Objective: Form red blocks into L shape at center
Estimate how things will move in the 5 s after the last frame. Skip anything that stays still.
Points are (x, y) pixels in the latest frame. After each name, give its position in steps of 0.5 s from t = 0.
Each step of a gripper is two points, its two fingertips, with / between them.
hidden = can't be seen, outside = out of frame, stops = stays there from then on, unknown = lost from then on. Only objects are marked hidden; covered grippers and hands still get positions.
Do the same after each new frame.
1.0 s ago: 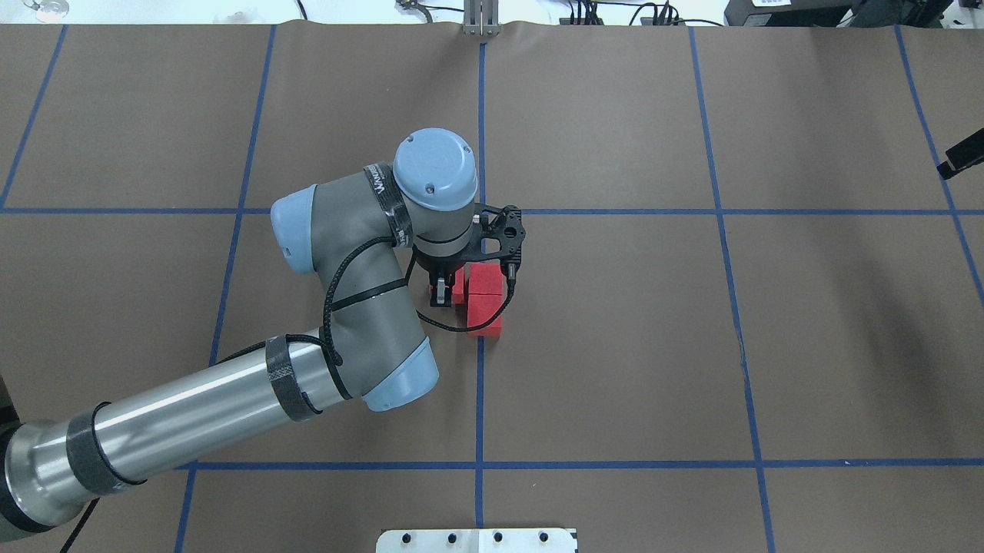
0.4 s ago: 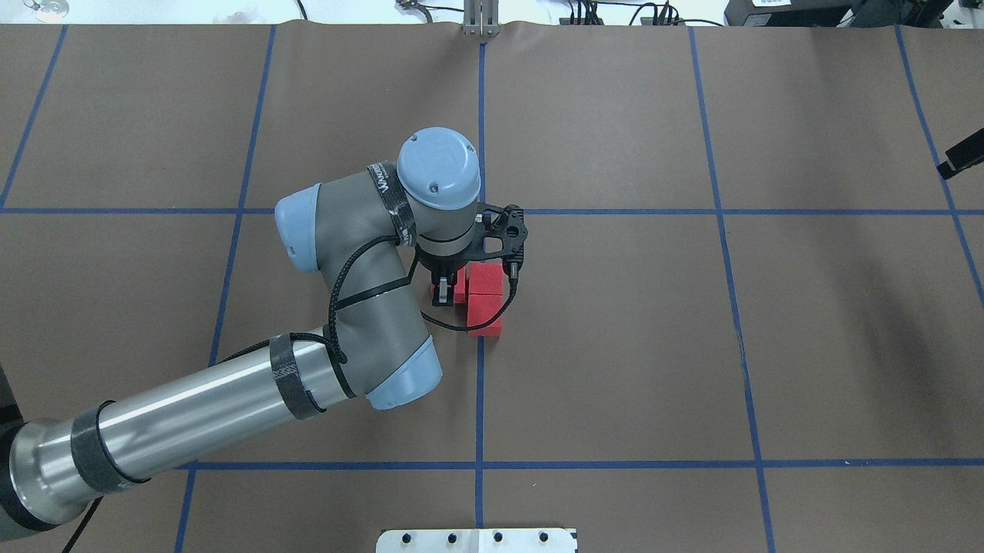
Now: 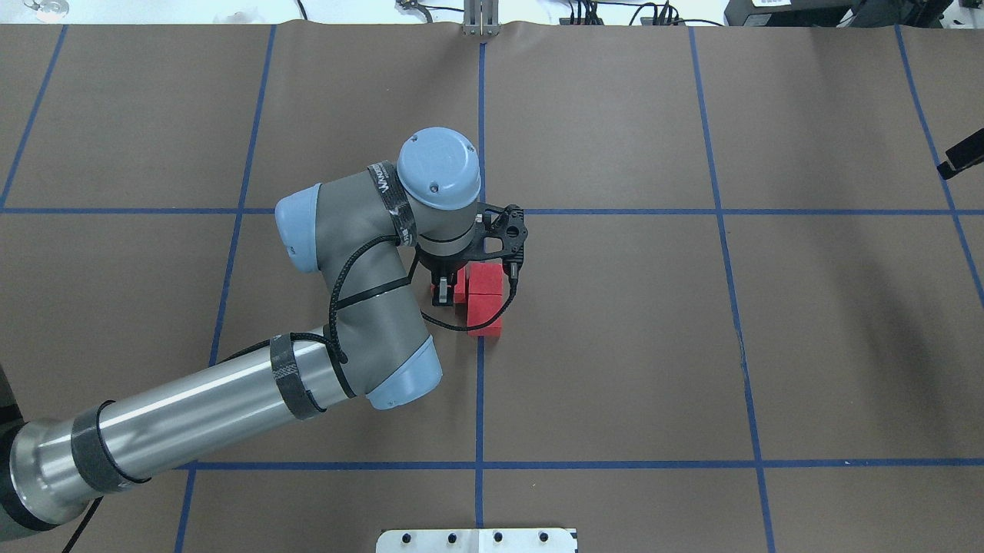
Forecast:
robot's left gripper: (448, 264)/(446, 295) (448, 264)/(446, 295) (449, 265)/(447, 296) (449, 267)/(447, 298) (448, 266)/(446, 298) (449, 264)/(446, 300) (449, 258)/(447, 295) (450, 241)/(448, 281) (411, 181)/(411, 226) (289, 100)/(299, 157) (62, 85)/(99, 129)

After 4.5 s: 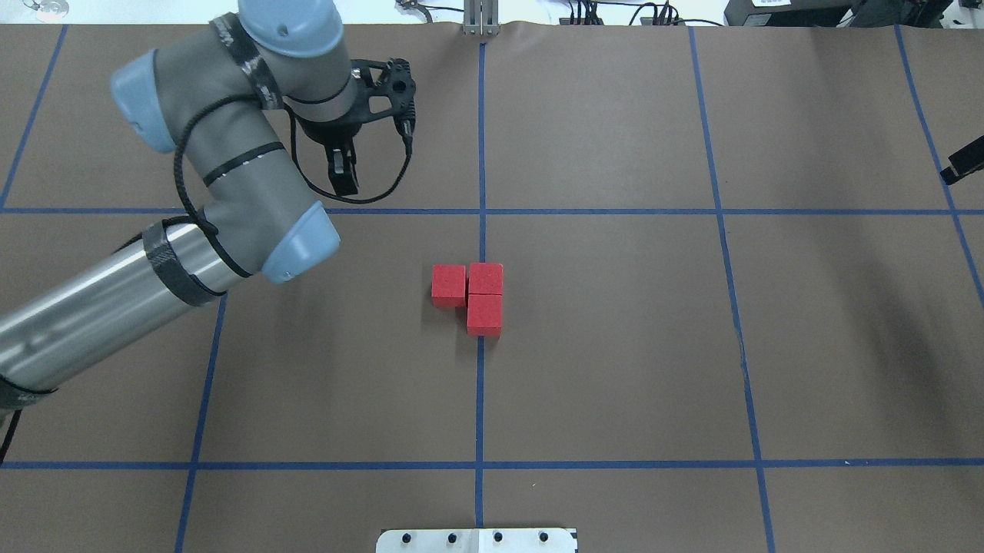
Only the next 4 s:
robot's left gripper: (281, 97)/(292, 154) (52, 87)/(91, 130) outside outside stops
robot's right gripper: (947, 180)/outside (949, 182)/outside (964, 183)/outside outside outside stops

